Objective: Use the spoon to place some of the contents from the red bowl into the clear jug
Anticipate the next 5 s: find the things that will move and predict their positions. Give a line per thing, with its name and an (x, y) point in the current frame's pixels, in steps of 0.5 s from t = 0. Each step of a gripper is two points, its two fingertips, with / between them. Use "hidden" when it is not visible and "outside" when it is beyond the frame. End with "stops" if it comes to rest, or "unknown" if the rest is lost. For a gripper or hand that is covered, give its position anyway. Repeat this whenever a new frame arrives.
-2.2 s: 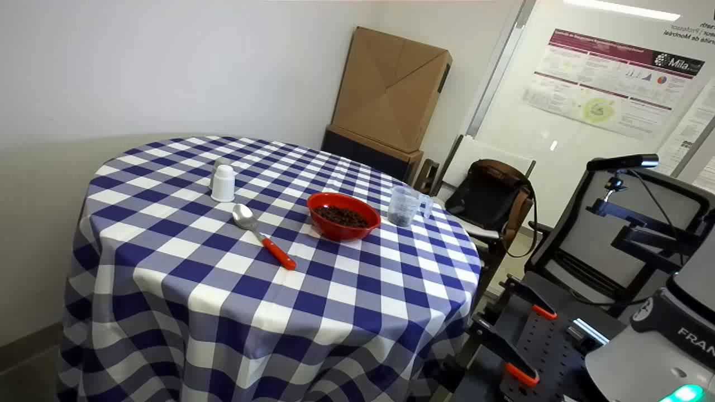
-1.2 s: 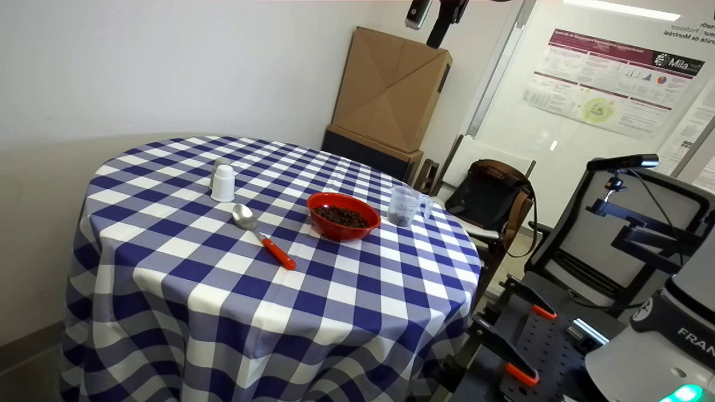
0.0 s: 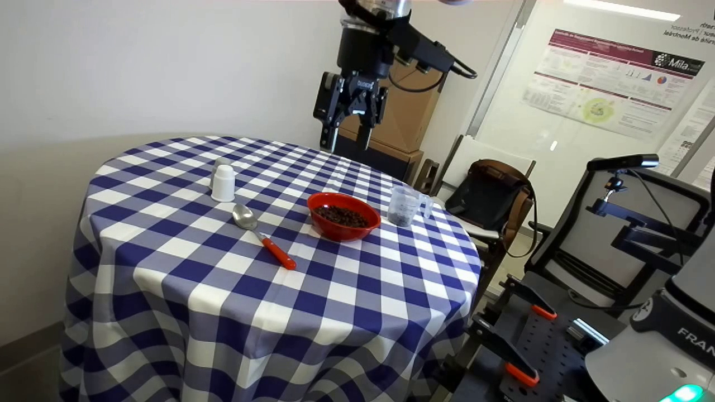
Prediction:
red-handled metal spoon: (263, 237) (263, 237) (263, 237) (263, 237) (263, 237) (263, 237) (262, 236) (258, 227) (254, 219) (261, 201) (297, 173)
gripper: (359, 147)/(328, 150) (342, 177)/(308, 185) (328, 196)/(290, 205) (319, 213)/(281, 225) (309, 229)/(268, 243) (307, 241)/(266, 255) (297, 249)/(267, 259) (284, 255)/(275, 259) (279, 250)/(270, 253) (278, 217)/(269, 219) (324, 184)/(317, 187)

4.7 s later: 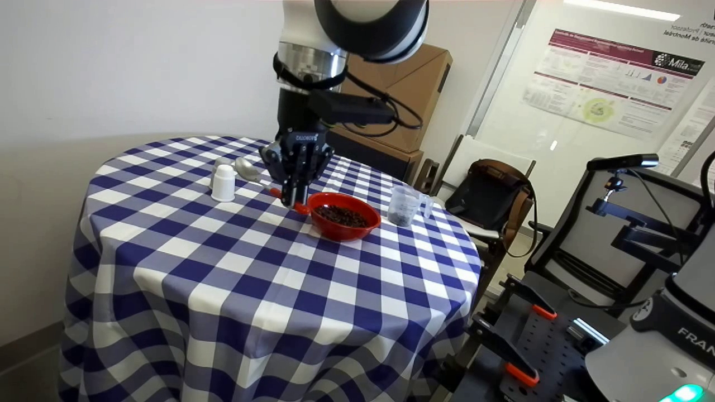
red-handled metal spoon: (270, 188) (321, 160) (357, 157) (383, 163) (404, 168) (406, 181) (393, 191) (384, 197) (382, 201) (382, 205) (382, 208)
gripper: (296, 204)/(288, 206) (350, 168)/(344, 171) (385, 158)/(382, 161) (415, 157)/(414, 161) (434, 156)/(435, 160) (433, 167)/(434, 171) (418, 176)/(420, 181) (407, 181)/(408, 186) (408, 186)/(409, 191) stops

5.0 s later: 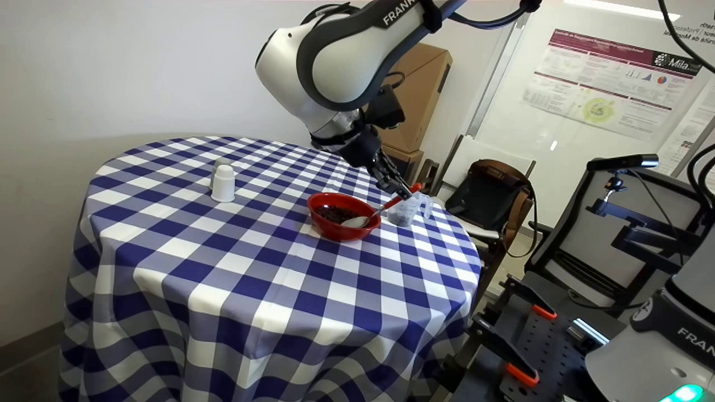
red-handled metal spoon: (382, 208) (372, 214) (361, 217) (352, 218) (346, 219) (346, 213) (353, 209) (355, 206) (357, 191) (371, 173) (390, 169)
red bowl: (343, 217) (343, 217) (339, 216) (332, 214) stops
portion of dark beans: (341, 218) (338, 218) (332, 216) (324, 215) (319, 213) (315, 211) (319, 208) (323, 202) (326, 184) (340, 165) (361, 161)
gripper: (406, 191)/(407, 196) (397, 199)/(397, 204) (385, 208)/(385, 213) (378, 213)/(377, 217) (374, 214)/(372, 217) (376, 209)/(374, 213) (384, 207)/(383, 211) (386, 205)/(383, 208) (386, 193)/(383, 195) (398, 176)/(395, 178) (416, 167)/(413, 168)

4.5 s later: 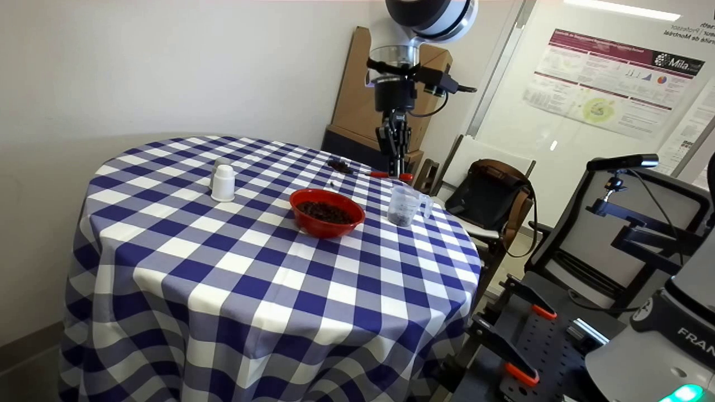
red-handled metal spoon: (370, 173) (389, 169) (408, 166) (424, 165) (434, 171) (443, 175) (448, 176) (450, 176) stops
portion of dark beans: (338, 165) (360, 161) (381, 158) (399, 157) (408, 163) (417, 167) (422, 170) stops
gripper: (397, 177)/(394, 179) (415, 168)/(412, 169) (433, 165)/(430, 166) (449, 171)/(446, 171) (459, 175)/(455, 176) (467, 179)/(464, 179) (472, 179)/(468, 181) (473, 179)/(470, 180) (473, 176)/(470, 178) stops

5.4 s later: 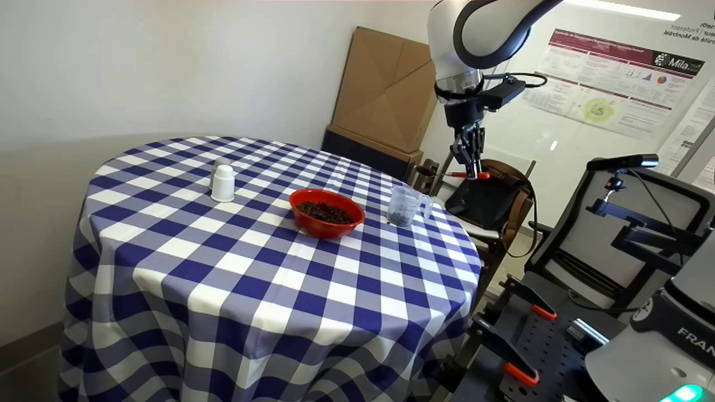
red-handled metal spoon: (451, 174) (447, 176) (447, 176) (449, 175) (449, 173) (449, 171) (447, 170) (445, 169) (437, 168) (398, 165) (374, 173)
portion of dark beans: (426, 170) (421, 173) (420, 175) (419, 178) (411, 194) (401, 214) stops
gripper: (475, 174)/(472, 178) (470, 176)/(467, 179) (469, 176)/(466, 180) (471, 173)/(469, 177) (471, 170)/(469, 175) (472, 167)/(471, 172) (471, 164)/(470, 169) (470, 158)/(468, 164) (463, 165)/(461, 171) (421, 159)/(419, 163) (400, 173)/(397, 176)

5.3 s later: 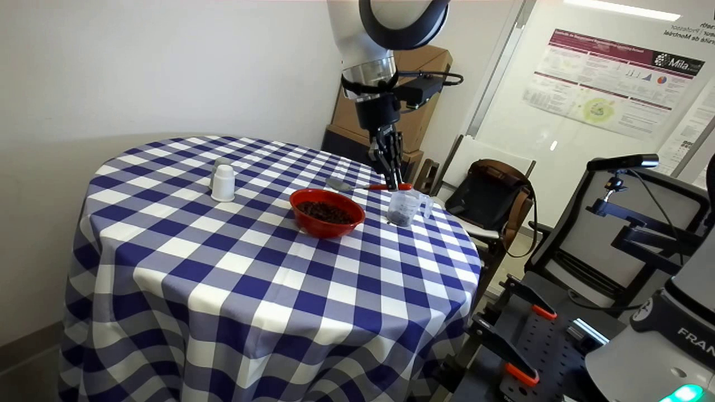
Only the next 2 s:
red-handled metal spoon: (369, 186) (360, 203) (356, 211) (354, 213) (351, 216)
gripper: (396, 186)/(393, 190) (388, 201)/(385, 205) (380, 214)/(377, 218) (375, 204)/(364, 218) (385, 147)/(361, 154)

